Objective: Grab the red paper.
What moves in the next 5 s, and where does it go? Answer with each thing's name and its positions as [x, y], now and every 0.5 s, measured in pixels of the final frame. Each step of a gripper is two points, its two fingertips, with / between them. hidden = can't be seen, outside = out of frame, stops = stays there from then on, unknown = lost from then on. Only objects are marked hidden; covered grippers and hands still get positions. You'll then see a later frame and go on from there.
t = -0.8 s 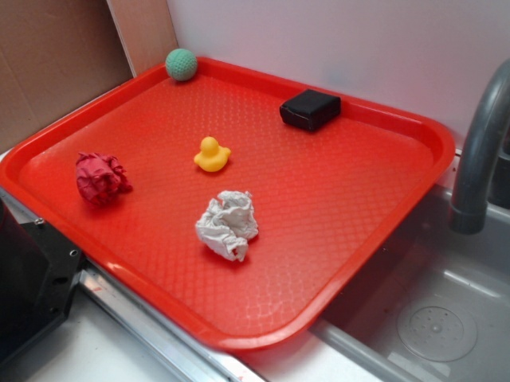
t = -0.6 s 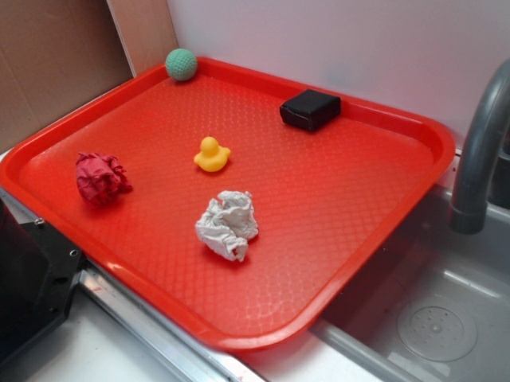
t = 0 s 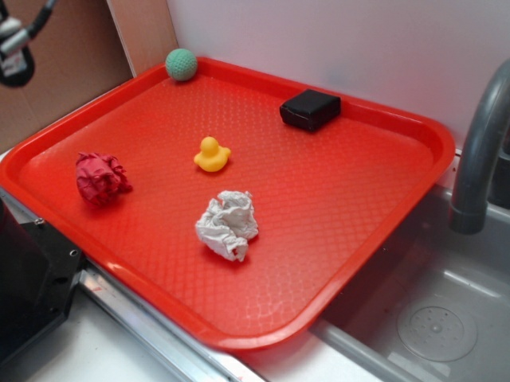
crumpled red paper: [101, 178] [101, 178] [101, 182] [94, 190] [94, 201] [95, 206] stops
robot's right gripper: outside/[22, 75] [8, 108]/[44, 134] [106, 156]/[134, 178] [114, 189]/[139, 215] [125, 184]/[143, 201] [139, 189]/[148, 197] [104, 112]/[131, 129] [107, 138]/[135, 160] [93, 148]/[119, 175] [68, 179]/[91, 211] [25, 208]/[48, 243]

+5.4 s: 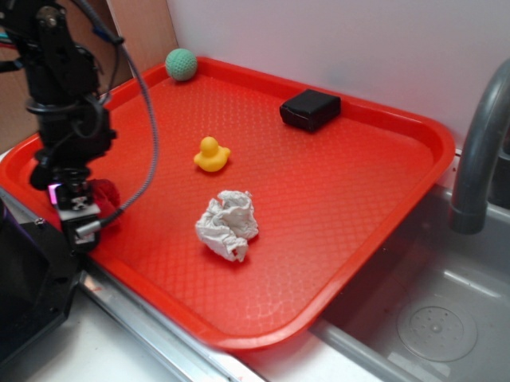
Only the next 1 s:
crumpled red paper: [96, 205] [116, 201] [120, 197]
robot's right gripper: [70, 211]/[88, 242] [111, 213]/[127, 245] [118, 214]/[132, 235]

